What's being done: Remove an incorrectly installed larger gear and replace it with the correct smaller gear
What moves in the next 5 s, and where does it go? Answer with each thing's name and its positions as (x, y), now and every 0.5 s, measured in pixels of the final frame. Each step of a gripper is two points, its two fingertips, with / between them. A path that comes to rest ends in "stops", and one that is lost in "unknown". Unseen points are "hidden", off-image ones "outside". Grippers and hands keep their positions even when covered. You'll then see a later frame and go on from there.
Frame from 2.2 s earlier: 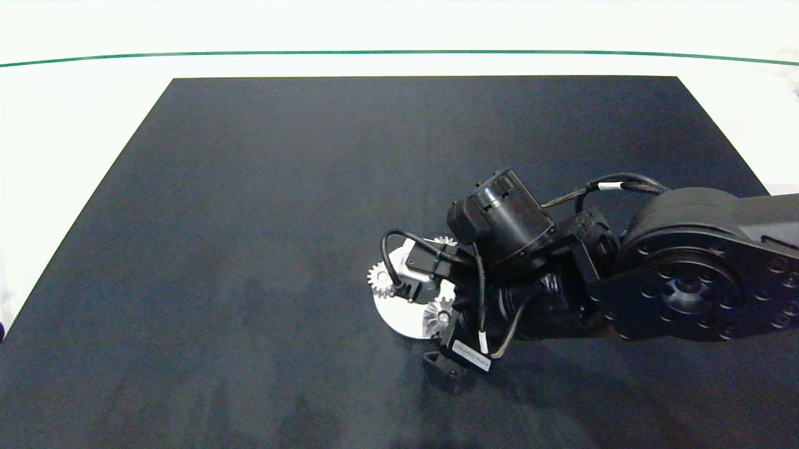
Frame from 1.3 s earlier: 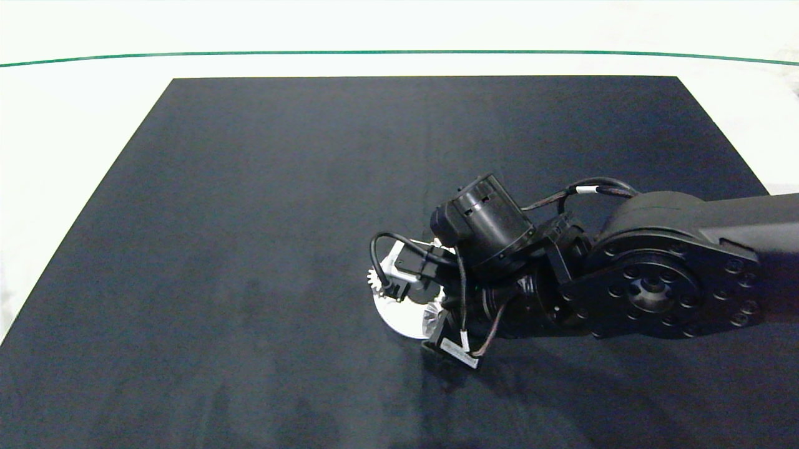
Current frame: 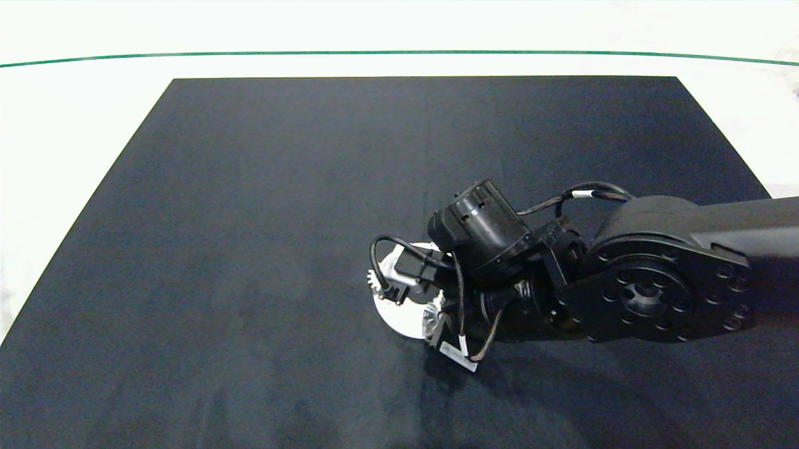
larger silver gear: (441, 318) (440, 317) (437, 307) (490, 277) (542, 247) (591, 220) (588, 230) (584, 239) stops
robot's right gripper: (431, 327)/(441, 304) (433, 323)/(440, 305) (430, 315)/(438, 297) (463, 271)/(473, 255) (545, 224)/(557, 214) (577, 221)/(591, 213) (579, 235)/(592, 228) (555, 250)/(604, 224) (542, 247)/(589, 213) (525, 276)/(568, 234) (521, 296)/(564, 253)

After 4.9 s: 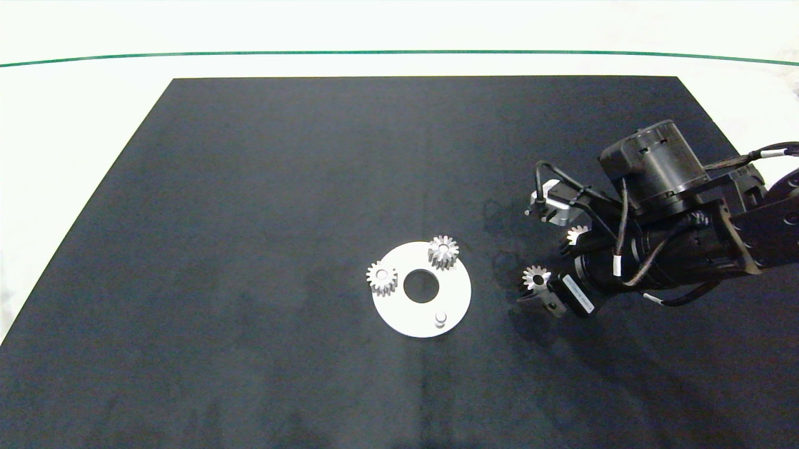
smaller silver gear: (538, 281) (538, 281) (538, 281) (538, 279) (538, 277) (541, 277) (542, 278) (531, 268) (493, 274) (466, 293) (448, 308)
robot's right gripper: (522, 297)/(564, 254) (515, 296)/(556, 256) (520, 293)/(555, 260) (525, 291)/(553, 264) (526, 281)/(548, 261) (530, 284)/(546, 270) (535, 284)/(544, 276) (531, 265)/(540, 256) (490, 275)/(499, 264) (460, 297)/(468, 284) (442, 313)/(450, 300)

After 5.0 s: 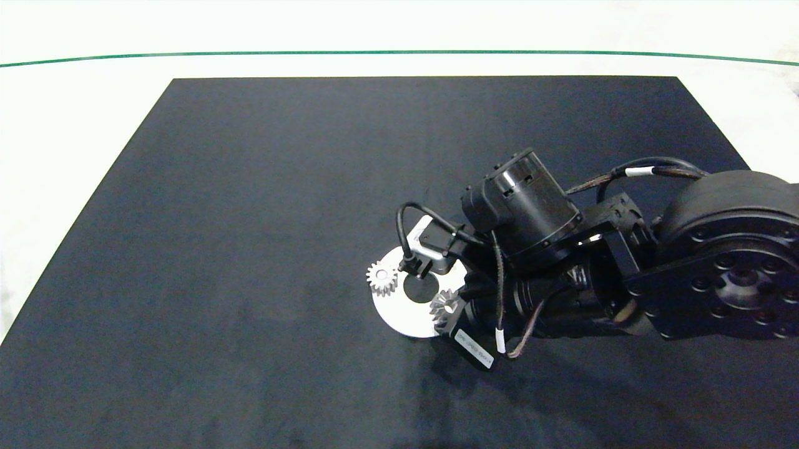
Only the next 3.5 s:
smaller silver gear: (448, 308) (442, 310) (436, 312) (435, 318) (436, 321) stops
robot's right gripper: (442, 313)/(450, 300) (437, 315)/(445, 302) (430, 318)/(437, 305) (429, 324)/(436, 311) (432, 327)/(439, 314) (416, 353)/(455, 286) (419, 294)/(471, 234) unknown

